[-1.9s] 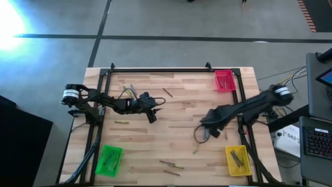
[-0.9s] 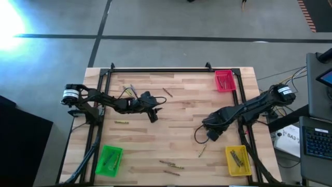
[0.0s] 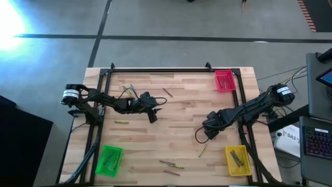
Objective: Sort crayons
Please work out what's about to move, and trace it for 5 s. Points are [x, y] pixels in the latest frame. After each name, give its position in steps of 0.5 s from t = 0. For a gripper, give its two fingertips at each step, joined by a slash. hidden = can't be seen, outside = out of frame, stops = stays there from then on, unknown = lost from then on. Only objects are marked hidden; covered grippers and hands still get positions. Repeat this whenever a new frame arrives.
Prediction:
red crayon: hidden [218, 135] [209, 115] [213, 104] [218, 93] [223, 82] stops
blue crayon: hidden hidden [207, 135] [204, 135] [201, 136] [199, 137] [198, 137] [198, 137] [197, 136] [193, 132] [183, 126]
light green crayon: [202, 151] [202, 151] [202, 151] [202, 151] [202, 151] [202, 151] [202, 151] [202, 150] [200, 148] [194, 141] [179, 129]
robot's left gripper: [159, 105]/[161, 108] [159, 105]/[161, 108] [160, 105]/[161, 108] [159, 105]/[160, 109] [158, 106]/[160, 109] [161, 107]/[162, 111] [169, 117]/[169, 121] [177, 129]/[177, 133] [179, 137]/[178, 141] [180, 133]/[180, 137] [166, 121]/[165, 126]
robot's right gripper: [215, 131]/[218, 128] [215, 131]/[216, 131] [205, 110]/[205, 110] [217, 78]/[217, 78] [219, 76]/[223, 75] [202, 105]/[206, 101] [201, 127]/[205, 123] [204, 148]/[204, 144] [204, 150]/[204, 146] [193, 141]/[193, 141] [176, 128]/[176, 128]

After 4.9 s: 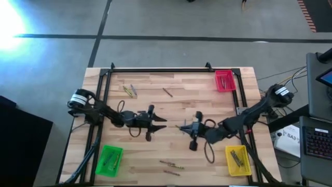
blue crayon: [185, 126] [175, 125] [168, 124] [163, 123] stops
light green crayon: [182, 128] [170, 130] [165, 130] hidden hidden hidden [107, 164] stops
robot's left gripper: [167, 121]/[167, 126] [167, 125]/[165, 131] [166, 128]/[166, 129] [146, 119]/[146, 119] [120, 145]/[120, 146] [112, 151]/[113, 156] [124, 126]/[125, 130] [125, 119]/[126, 122] [122, 118]/[124, 121] [123, 119]/[125, 122] [128, 117]/[129, 121]
robot's right gripper: [180, 128]/[180, 128] [167, 129]/[167, 129] [165, 131]/[165, 130] [174, 110]/[177, 105] [183, 109]/[185, 103] stops

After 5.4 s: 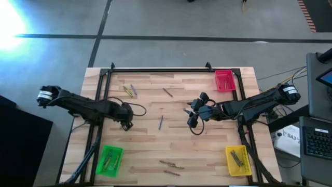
olive green crayon: hidden hidden hidden [126, 137] [114, 153] [110, 158] [107, 161] [106, 163] stops
robot's left gripper: [125, 116]/[127, 120] [122, 117]/[125, 121] [130, 116]/[131, 116] [133, 133]/[133, 133] [117, 153]/[117, 153] [116, 155]/[116, 156] [114, 155]/[114, 158] [131, 146]/[130, 149] [140, 138]/[140, 140] [148, 110]/[149, 112] [144, 99]/[145, 100]
robot's right gripper: [184, 109]/[187, 104] [184, 110]/[187, 104] [185, 110]/[187, 104] [185, 109]/[187, 103] [185, 107]/[187, 101] [185, 105]/[187, 99] [183, 107]/[185, 102] [173, 110]/[175, 106] [170, 113]/[172, 109] [165, 112]/[167, 108] [157, 97]/[160, 94]

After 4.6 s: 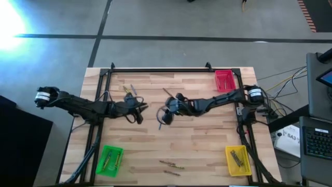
robot's left gripper: [147, 104]/[148, 106] [143, 98]/[144, 100] [137, 92]/[139, 93] [123, 77]/[124, 79] [120, 75]/[122, 77] [119, 74]/[121, 76] [120, 74]/[122, 76] [120, 74]/[122, 76] [119, 75]/[121, 76] [127, 81]/[128, 83] [132, 82]/[134, 84]
robot's right gripper: [163, 108]/[165, 104] [154, 95]/[156, 92] [139, 92]/[142, 90] [137, 90]/[139, 87] [133, 91]/[135, 89] [137, 95]/[139, 92] [140, 95]/[140, 95] [147, 105]/[148, 105] [160, 113]/[160, 112] [192, 108]/[192, 108] [217, 92]/[217, 92]

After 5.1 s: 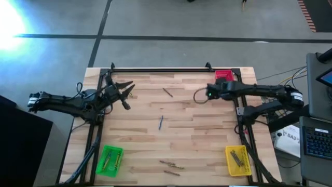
red crayon: hidden hidden hidden [181, 94] hidden hidden hidden [215, 92] [218, 89] stops
violet crayon: hidden hidden hidden [182, 90] hidden hidden hidden [217, 89] [221, 87] stops
pink basket: [225, 81] [224, 81] [206, 85] [188, 89] [198, 89] [213, 90] [216, 91] [218, 90] [221, 88] stops
robot's right gripper: [221, 89]/[221, 89] [221, 83]/[222, 83] [215, 85]/[220, 84] [187, 85]/[191, 84] [207, 87]/[211, 85] [218, 91]/[222, 89] [194, 98]/[197, 96] [204, 89]/[207, 87] [195, 86]/[198, 84] [175, 90]/[179, 88] [169, 96]/[172, 93]

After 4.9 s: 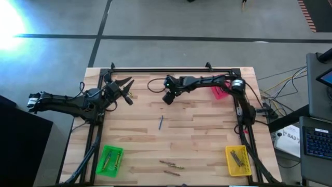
brown crayon: [168, 92] hidden hidden hidden hidden hidden hidden hidden hidden hidden [233, 163]
robot's left gripper: [132, 78]/[134, 79] [132, 78]/[134, 79] [134, 78]/[135, 80] [135, 76]/[137, 78] [147, 77]/[149, 79] [161, 92]/[162, 95] [153, 99]/[153, 101] [151, 108]/[151, 109] [150, 110]/[151, 111] [147, 132]/[147, 134] [155, 144]/[154, 148]
robot's right gripper: [169, 95]/[171, 92] [174, 97]/[174, 97] [183, 112]/[183, 112] [201, 125]/[201, 125] [214, 135]/[214, 135] [219, 139]/[219, 139] [231, 142]/[231, 142] [243, 161]/[243, 161] [243, 165]/[246, 163] [210, 151]/[213, 146] [189, 164]/[189, 158]

